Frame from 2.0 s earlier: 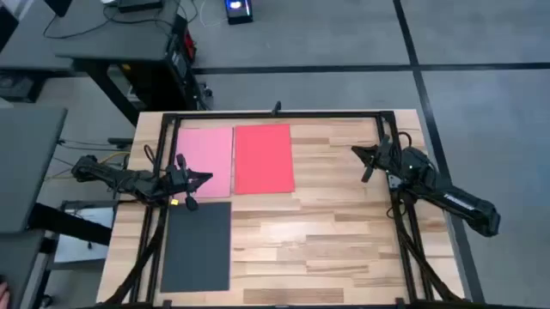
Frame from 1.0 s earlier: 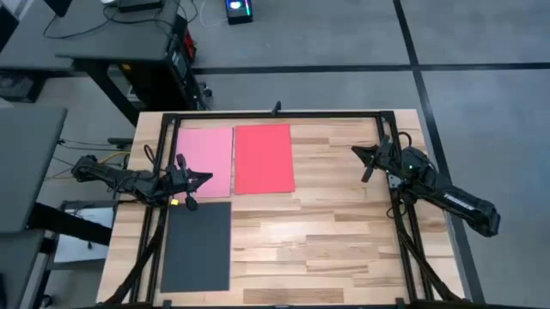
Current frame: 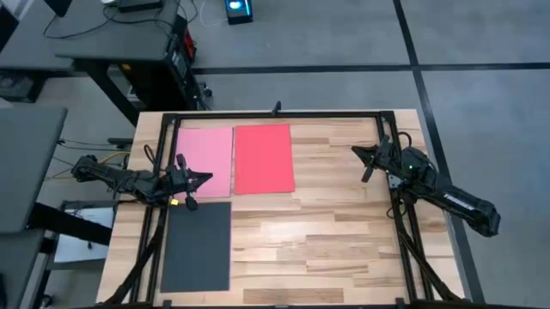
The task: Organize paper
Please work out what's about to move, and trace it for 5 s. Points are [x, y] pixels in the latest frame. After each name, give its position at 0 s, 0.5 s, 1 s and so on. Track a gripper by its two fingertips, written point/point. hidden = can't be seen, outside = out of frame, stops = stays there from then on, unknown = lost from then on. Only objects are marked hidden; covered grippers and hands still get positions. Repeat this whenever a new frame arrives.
robot's right gripper: [351, 148]/[351, 148] [351, 148]/[351, 148] [351, 148]/[351, 148] [351, 148]/[351, 148] [351, 148]/[351, 148] [351, 148]/[351, 148] [351, 148]/[351, 148] [351, 148]/[351, 148] [356, 139]/[356, 139] [359, 136]/[359, 136] [306, 154]/[306, 154]

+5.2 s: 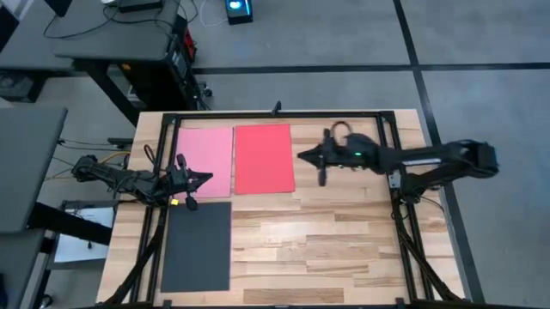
robot's right gripper: [293, 158]/[293, 158] [287, 191]/[286, 185] [293, 194]/[291, 180] [289, 189]/[289, 176] [289, 191]/[288, 178] [289, 188]/[289, 175] [285, 190]/[285, 176] [284, 185]/[284, 172] [281, 190]/[281, 177] [286, 196]/[286, 183] [289, 204]/[287, 191]

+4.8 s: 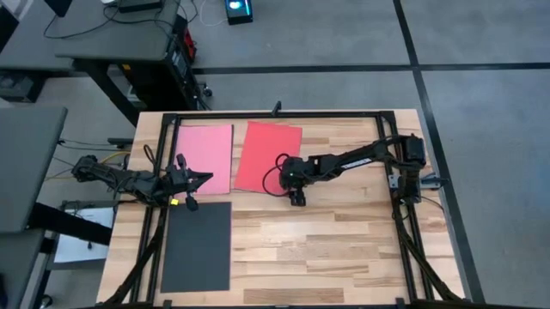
red paper sheet: [268, 158] [268, 172] [268, 172] [268, 172] [268, 171] [267, 170] [266, 166] stops
robot's left gripper: [213, 175]/[213, 175] [213, 175]/[213, 175] [213, 175]/[213, 175] [210, 171]/[210, 171] [211, 171]/[211, 171] [209, 169]/[209, 169] [216, 174]/[216, 174] [247, 180]/[247, 180] [259, 186]/[260, 192] [260, 183]/[262, 193] [261, 188]/[262, 198]
robot's right gripper: [289, 199]/[288, 186] [286, 207]/[284, 194] [284, 208]/[283, 195] [281, 210]/[280, 197] [293, 211]/[292, 197] [293, 203]/[292, 194] [289, 202]/[289, 194] [292, 202]/[293, 192] [301, 197]/[302, 188] [298, 196]/[300, 188] [294, 196]/[296, 188]

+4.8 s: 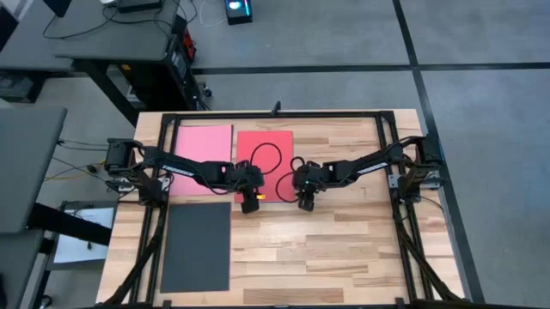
robot's right gripper: [296, 196]/[298, 188] [293, 196]/[294, 188] [294, 197]/[295, 189] [292, 203]/[292, 195] [285, 197]/[286, 188] [285, 191]/[287, 182] [284, 180]/[288, 173] [284, 185]/[286, 179] [284, 185]/[286, 180] [285, 180]/[285, 180] [284, 178]/[284, 178]

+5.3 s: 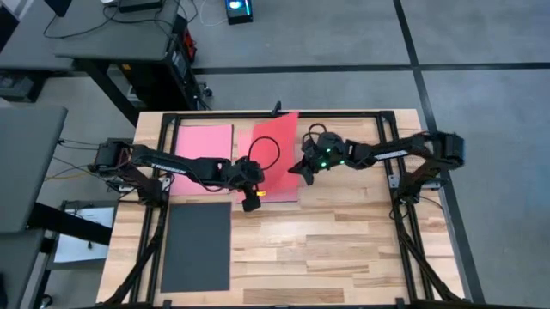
red paper sheet: [274, 154] [303, 156] [328, 161] [330, 164] [330, 166] [330, 166] [331, 166] [340, 161] [344, 158] stops
robot's right gripper: [292, 168]/[292, 168] [336, 166]/[336, 166] [360, 173]/[360, 173] [360, 168]/[364, 165] [342, 170]/[348, 161] [335, 177]/[333, 167] [335, 177]/[336, 168] [344, 173]/[347, 165] [346, 168]/[349, 161] [345, 162]/[348, 154] [324, 167]/[327, 159]

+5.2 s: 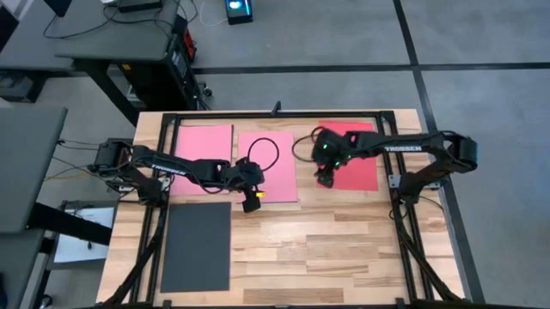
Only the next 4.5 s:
robot's right gripper: [309, 180]/[310, 172] [302, 196]/[302, 187] [295, 192]/[295, 183] [287, 189]/[287, 180] [281, 188]/[282, 179] [279, 177]/[283, 170] [279, 174]/[282, 169] [280, 179]/[283, 175] [283, 175]/[284, 174] [282, 171]/[282, 171]

